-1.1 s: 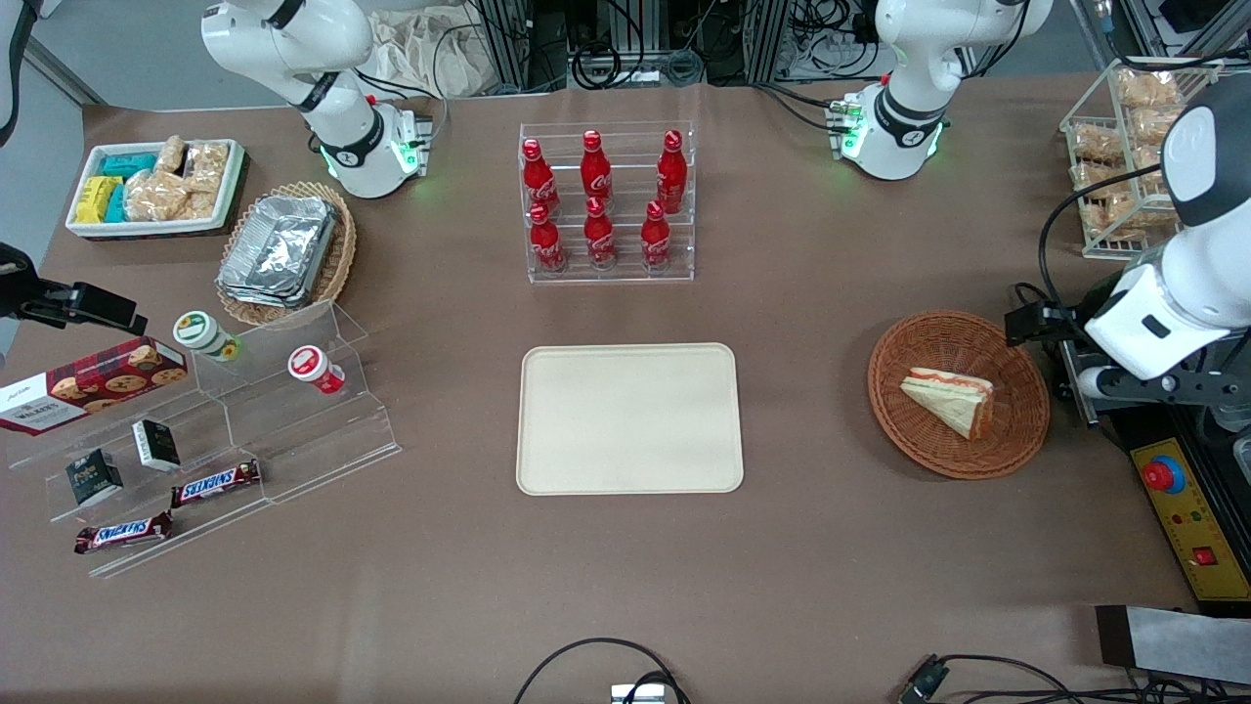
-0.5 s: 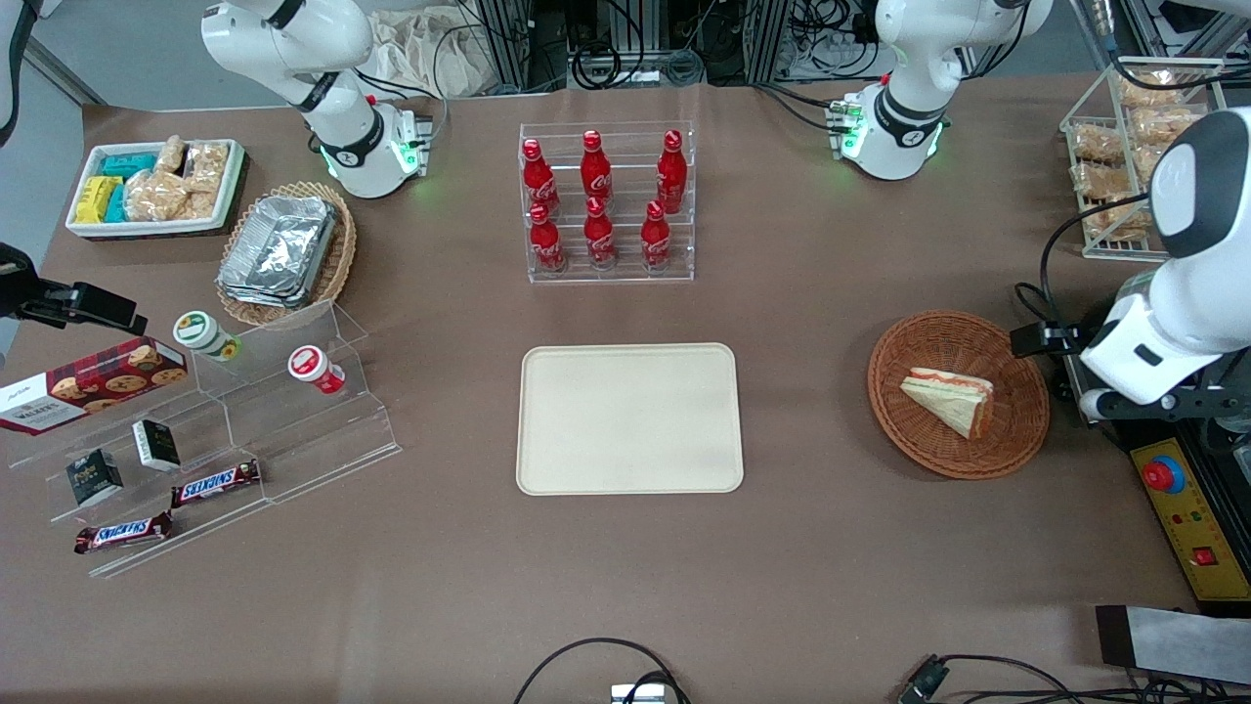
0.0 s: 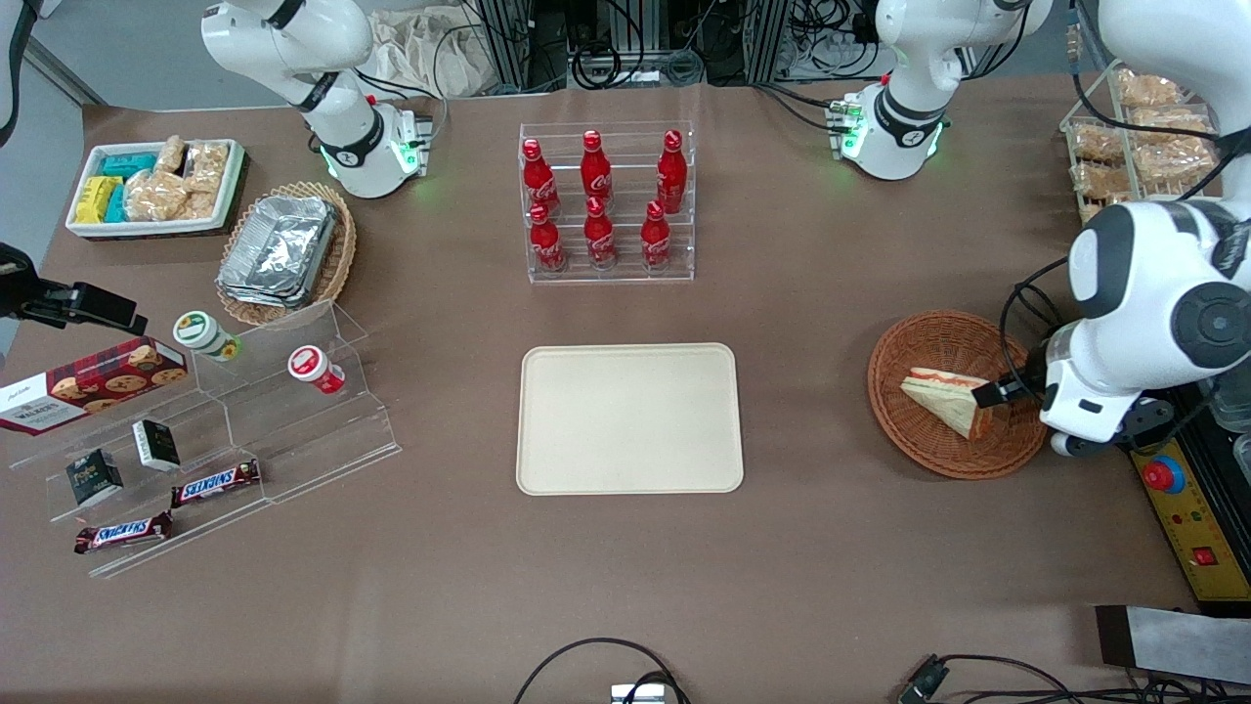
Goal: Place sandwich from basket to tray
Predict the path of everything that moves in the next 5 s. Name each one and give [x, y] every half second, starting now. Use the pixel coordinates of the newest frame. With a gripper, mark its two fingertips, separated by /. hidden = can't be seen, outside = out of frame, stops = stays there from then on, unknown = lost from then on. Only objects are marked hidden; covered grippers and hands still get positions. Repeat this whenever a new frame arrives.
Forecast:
triangular wrapped sandwich: [950, 399] [950, 399] [950, 399] [951, 393] [977, 381] [886, 381] hidden hidden [696, 415] stops
gripper: [982, 395]/[1038, 370] [973, 407]/[1017, 377] [962, 406]/[1003, 375] [958, 403]/[981, 383] [990, 388]/[1005, 379] [921, 389]/[935, 386] [736, 392]/[747, 392] [696, 415]/[705, 415] [683, 420]/[722, 420] [762, 404]/[822, 400] [866, 343]/[932, 336]

